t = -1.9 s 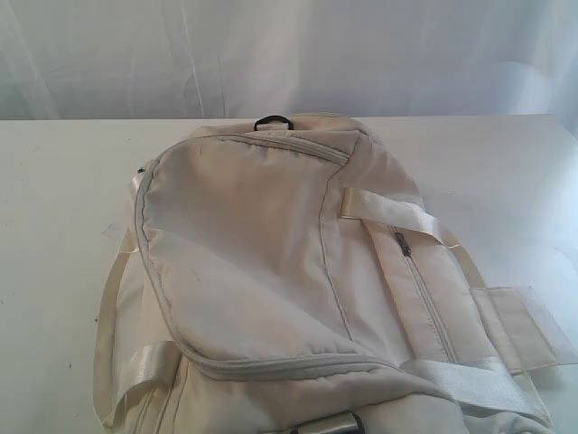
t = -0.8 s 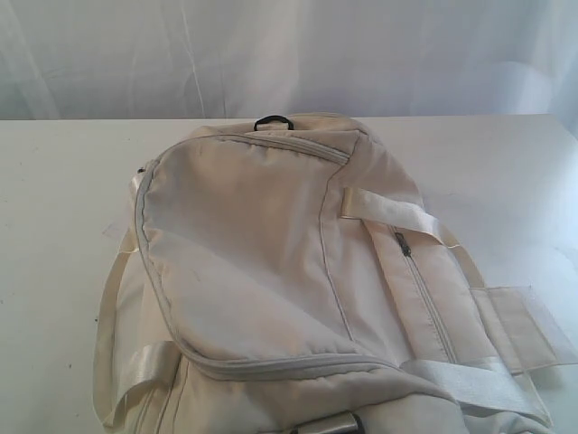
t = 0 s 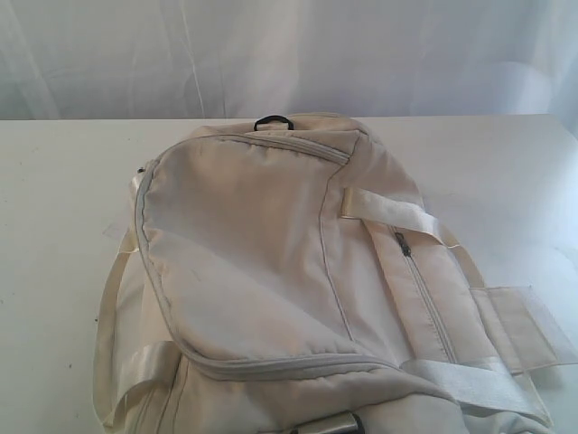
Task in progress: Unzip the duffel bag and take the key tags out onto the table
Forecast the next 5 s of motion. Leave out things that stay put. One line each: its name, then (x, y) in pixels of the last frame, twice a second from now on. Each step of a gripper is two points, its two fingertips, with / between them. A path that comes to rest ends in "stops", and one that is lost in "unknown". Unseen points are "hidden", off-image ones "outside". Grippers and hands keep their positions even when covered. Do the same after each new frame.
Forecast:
beige duffel bag: (303, 294) (303, 294) (303, 294) (303, 294) (303, 294) (303, 294) (303, 294) (303, 294) (309, 293) (322, 291) (326, 293)
robot's left gripper: outside outside outside outside (55, 227)/(59, 230) (126, 305)/(127, 310) (134, 313)/(135, 317) (134, 313)/(135, 317) (136, 313)/(138, 317) (136, 313)/(138, 317) (139, 307)/(141, 312)
robot's right gripper: outside outside outside outside (540, 364)/(540, 364) (540, 298)/(540, 298) (456, 353)/(456, 353) (382, 393)/(388, 380) outside (529, 400)/(533, 393) (550, 367)/(560, 349)

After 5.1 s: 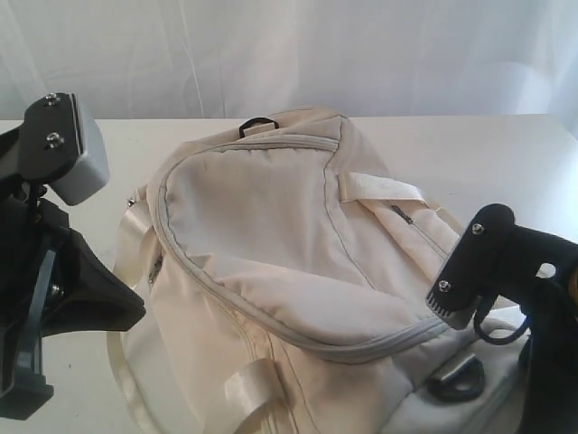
beige duffel bag: (327, 293) (329, 295) (329, 295) (329, 295) (329, 295) (329, 295) (329, 295) (329, 295) (294, 292) (242, 289) (214, 289)
robot's left gripper: (140, 307)/(141, 311) (145, 291)/(147, 295) (98, 308)/(101, 311) (59, 227)/(63, 230) (106, 258)/(109, 261) (145, 212)/(148, 214) (177, 169)/(180, 171) (231, 93)/(246, 99) (214, 168)/(238, 177) (138, 162)/(149, 162) (12, 210)/(25, 210)
robot's right gripper: (546, 379)/(563, 349) (487, 344)/(533, 288) (459, 206)/(498, 174) (482, 212)/(482, 211) (520, 221)/(520, 221) (522, 225)/(522, 225) (521, 225)/(522, 225) (515, 222)/(515, 222) (515, 220)/(515, 220) (519, 213)/(519, 213) (501, 225)/(506, 223)

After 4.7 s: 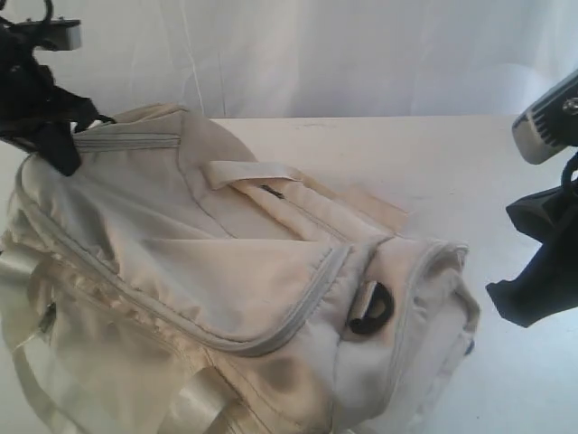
beige duffel bag: (221, 288) (210, 290) (199, 293) (225, 296) (252, 298) (272, 300) stops
robot's left gripper: (68, 166)/(80, 166) (44, 219)/(55, 218) (47, 216)/(75, 213) (24, 158)/(70, 155) (55, 90)/(95, 76) (68, 109)/(106, 91) (236, 145)/(272, 132) (335, 173)/(371, 165) (366, 201)/(404, 201) (373, 209)/(411, 213) (404, 206)/(407, 206)
robot's right gripper: (516, 217)/(516, 217) (462, 208)/(506, 191) (424, 225)/(499, 194) (399, 252)/(466, 242) (408, 298)/(414, 296) (505, 218)/(513, 214) (463, 258)/(539, 233) (469, 366)/(527, 338) (474, 370)/(532, 341) (477, 373)/(534, 344) (479, 373)/(537, 344)

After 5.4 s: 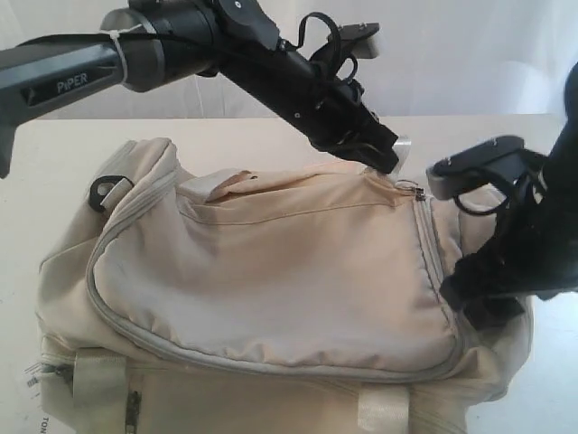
beige duffel bag: (276, 300) (285, 296) (287, 295) (287, 293) (287, 293) (287, 294) (286, 294) (284, 293) stops
robot's left gripper: (403, 161)/(406, 161) (405, 130)/(407, 130) (405, 128)/(408, 129) (405, 127)/(408, 127) (402, 129)/(405, 129) (387, 132)/(390, 132) (381, 133)/(384, 133) (380, 122)/(384, 122) (374, 122)/(377, 122) (373, 122)/(376, 122) (372, 127)/(376, 127)
robot's right gripper: (473, 330)/(532, 301) (438, 170)/(505, 149) (392, 170)/(453, 162) (388, 173)/(437, 168) (399, 145)/(431, 143) (426, 146)/(461, 144) (410, 172)/(444, 171) (428, 190)/(463, 186) (450, 245)/(485, 240) (455, 315)/(489, 308) (454, 392)/(484, 381)

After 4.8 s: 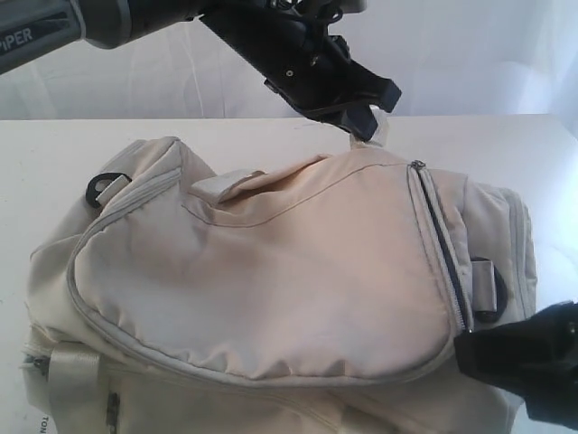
robot's left gripper: (372, 124)/(375, 124) (372, 127)/(376, 127) (332, 122)/(377, 127) (311, 73)/(343, 80) (321, 298)/(335, 323) outside (398, 392)/outside (392, 368)/(453, 423) (409, 371)/(472, 427) (407, 357)/(456, 395) (432, 379)/(440, 384)
robot's right gripper: (455, 368)/(487, 357) (448, 414)/(477, 405) (422, 427)/(477, 400) (427, 354)/(484, 328) (462, 353)/(525, 328) (419, 319)/(476, 303) (422, 307)/(468, 294) (419, 299)/(466, 286) (418, 294)/(465, 282) (418, 290)/(464, 278) (420, 285)/(467, 273)

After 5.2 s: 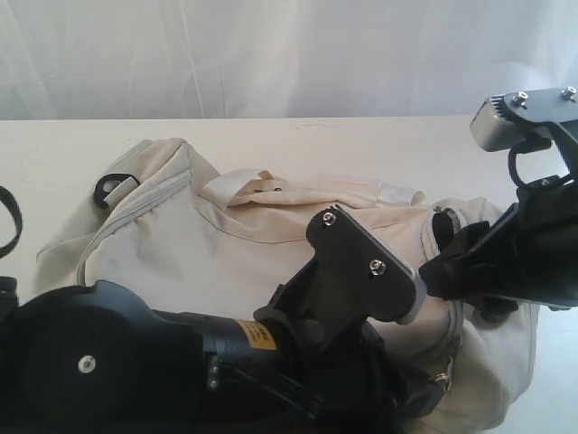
robot's left gripper: (439, 384)/(447, 391) (440, 397)/(448, 404) (430, 393)/(437, 400) (423, 398)/(431, 405) (301, 370)/(307, 375) (203, 280)/(209, 284) (198, 242)/(203, 244) (162, 314)/(167, 316) (74, 292)/(78, 295) outside outside
robot's right gripper: (420, 284)/(467, 272) (420, 284)/(467, 271) (421, 306)/(448, 298) (437, 303)/(440, 302) (440, 302)/(443, 301) (440, 302)/(443, 301) (439, 300)/(442, 299) (441, 301)/(444, 300) (441, 300)/(444, 299) (441, 296)/(444, 295) (417, 278)/(470, 256)

